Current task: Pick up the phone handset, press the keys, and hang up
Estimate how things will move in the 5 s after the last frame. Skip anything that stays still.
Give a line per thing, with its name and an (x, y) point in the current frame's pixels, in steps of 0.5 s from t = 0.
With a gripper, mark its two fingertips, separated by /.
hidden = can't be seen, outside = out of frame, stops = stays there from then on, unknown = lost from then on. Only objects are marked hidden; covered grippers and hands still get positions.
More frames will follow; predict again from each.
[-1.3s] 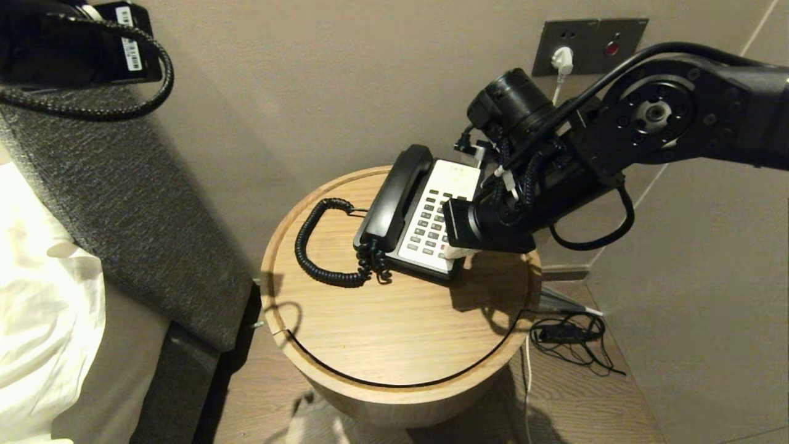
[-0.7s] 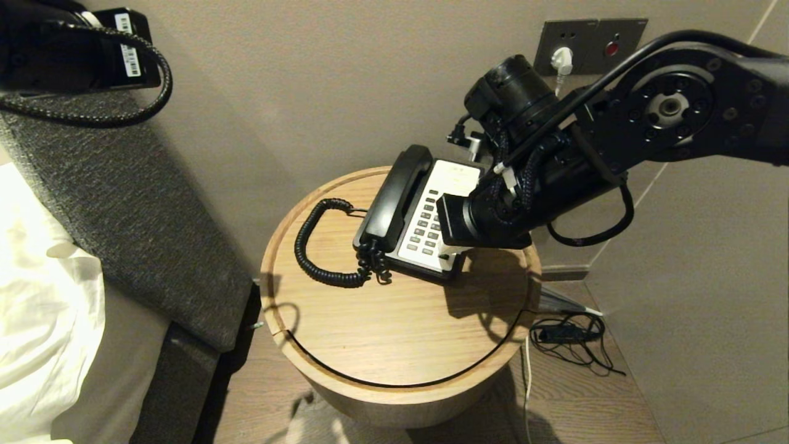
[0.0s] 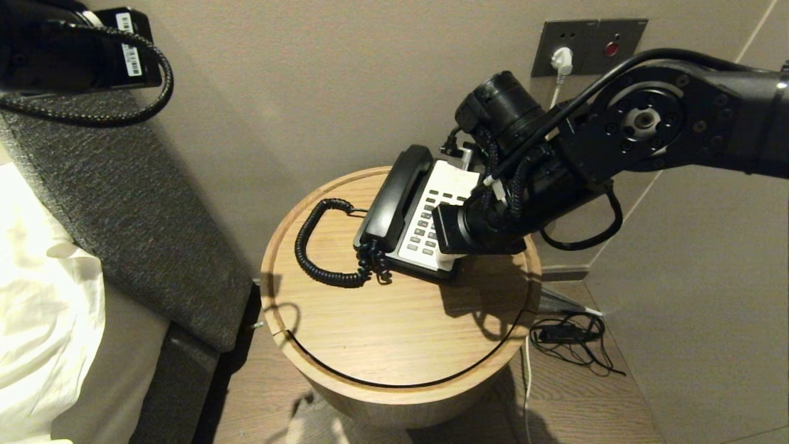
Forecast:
robot's left gripper: (152, 60)/(156, 59) (152, 59)/(156, 59) (141, 55)/(145, 55) (112, 105)/(116, 105) outside outside outside outside stops
robot's right gripper: (437, 254)/(438, 254) (446, 252)/(447, 252) (459, 234)/(460, 234) (562, 179)/(564, 179) outside outside outside outside outside outside outside

